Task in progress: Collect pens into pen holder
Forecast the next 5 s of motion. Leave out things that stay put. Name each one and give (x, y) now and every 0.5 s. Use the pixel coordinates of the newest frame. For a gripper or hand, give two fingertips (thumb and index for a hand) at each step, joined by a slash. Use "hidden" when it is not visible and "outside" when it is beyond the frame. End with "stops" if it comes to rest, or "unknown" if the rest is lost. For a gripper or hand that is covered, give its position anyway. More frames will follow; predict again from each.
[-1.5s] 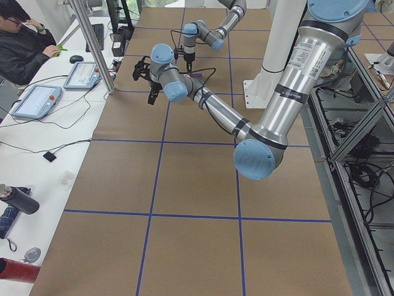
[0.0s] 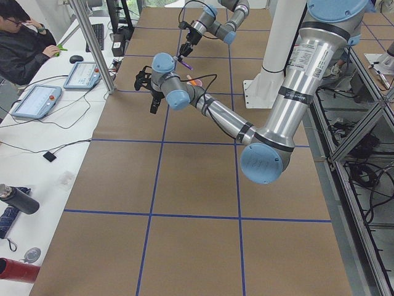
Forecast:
purple pen: (183, 64) (186, 69) (189, 75) (190, 78) (191, 81) (192, 85) (193, 89) stops
robot's left gripper: (154, 112)/(160, 97) (155, 116)/(160, 101) (155, 118)/(160, 103) (155, 119)/(160, 104) (155, 120)/(160, 105) (155, 121)/(159, 106) (151, 121)/(156, 106) (142, 134)/(149, 120) (136, 152)/(146, 138) (137, 172)/(146, 155) (142, 186)/(150, 167)
robot's right gripper: (179, 62)/(178, 62) (184, 70)/(183, 69) (187, 76)/(186, 75) (189, 77)/(188, 77) (188, 79)/(187, 78) (190, 79)/(186, 76) (190, 73)/(184, 68) (181, 51)/(178, 46) (177, 26)/(176, 18) (184, 9)/(183, 2) (188, 8)/(188, 2)

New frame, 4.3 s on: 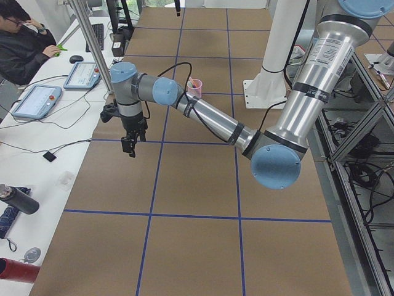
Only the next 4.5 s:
human hand on the left: (25, 24)/(23, 21) (26, 24)/(23, 20) (26, 23)/(23, 20) (26, 22)/(24, 19) (26, 22)/(23, 19) (25, 22)/(22, 19) (24, 22)/(22, 19) (26, 20)/(24, 16) (27, 18)/(25, 14) (28, 17)/(26, 13)
robot's left gripper: (134, 161)/(143, 146) (140, 181)/(148, 163) (144, 189)/(152, 171) (153, 202)/(160, 182) (163, 209)/(168, 187) (167, 219)/(171, 196) (168, 219)/(172, 196) (166, 217)/(169, 194) stops
robot's right gripper: (181, 14)/(180, 7) (186, 7)/(186, 1) (190, 8)/(190, 2) (194, 8)/(195, 3) (195, 9)/(197, 4) (197, 8)/(198, 4) (198, 6)/(199, 2) stops

